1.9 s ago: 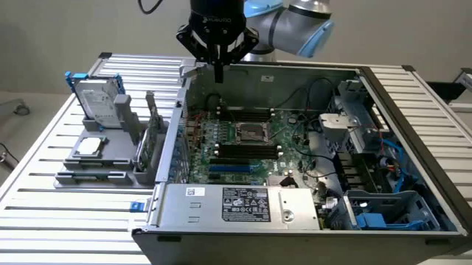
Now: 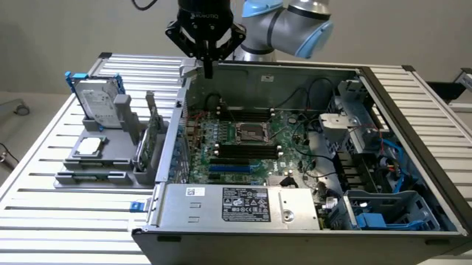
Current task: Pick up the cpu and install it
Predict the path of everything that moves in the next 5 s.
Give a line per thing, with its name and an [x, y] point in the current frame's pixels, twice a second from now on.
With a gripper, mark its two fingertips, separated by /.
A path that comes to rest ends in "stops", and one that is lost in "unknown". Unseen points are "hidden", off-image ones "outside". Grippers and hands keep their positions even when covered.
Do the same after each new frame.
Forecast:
gripper: [210, 76]/[210, 76] [201, 74]/[201, 74] [193, 72]/[192, 72] [184, 71]/[184, 71] [173, 70]/[172, 70] [162, 70]/[161, 70] [151, 71]/[150, 71] [140, 72]/[140, 72] [130, 73]/[130, 73] [120, 74]/[120, 74] [111, 76]/[111, 76]

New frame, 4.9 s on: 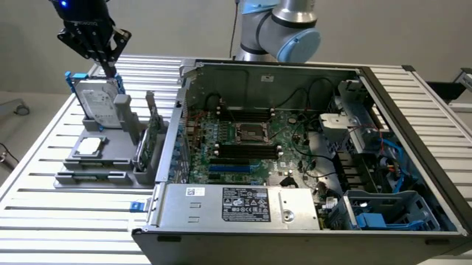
gripper: [113, 75]/[112, 75] [104, 77]/[103, 77] [94, 79]/[94, 79] [90, 80]/[90, 80] [88, 80]/[87, 80] [77, 83]/[77, 83] [70, 86]/[69, 86] [68, 87]/[68, 87] [68, 88]/[68, 88] [66, 90]/[66, 90] [65, 95]/[65, 95]

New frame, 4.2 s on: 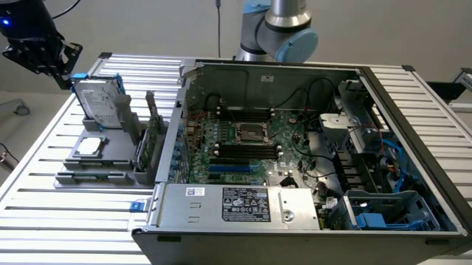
gripper: [68, 88]/[67, 88] [65, 92]/[65, 92] [66, 96]/[66, 96] [74, 98]/[73, 98] [75, 99]/[74, 99] [75, 99]/[74, 99] [75, 99]/[74, 99] [76, 99]/[73, 99] [82, 99]/[67, 99] [86, 99]/[62, 99] [90, 101]/[62, 102]

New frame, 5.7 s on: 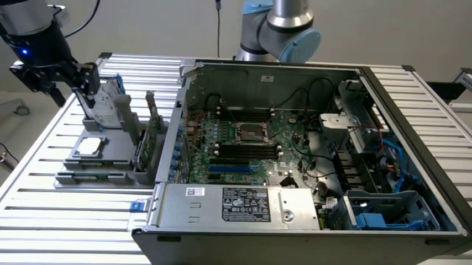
gripper: [91, 106]/[64, 105] [92, 109]/[66, 109] [93, 112]/[67, 112] [94, 116]/[68, 115] [94, 119]/[69, 118] [93, 123]/[67, 122] [93, 127]/[67, 127] [95, 130]/[69, 130] [97, 133]/[72, 133] [99, 135]/[73, 136] [100, 138]/[75, 139]

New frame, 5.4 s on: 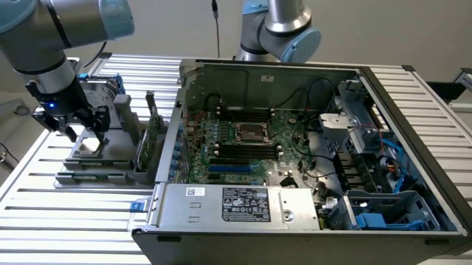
gripper: [101, 140]/[76, 141] [103, 142]/[78, 143] [103, 144]/[78, 144] [103, 144]/[78, 145] [103, 145]/[78, 145] [102, 146]/[77, 146] stops

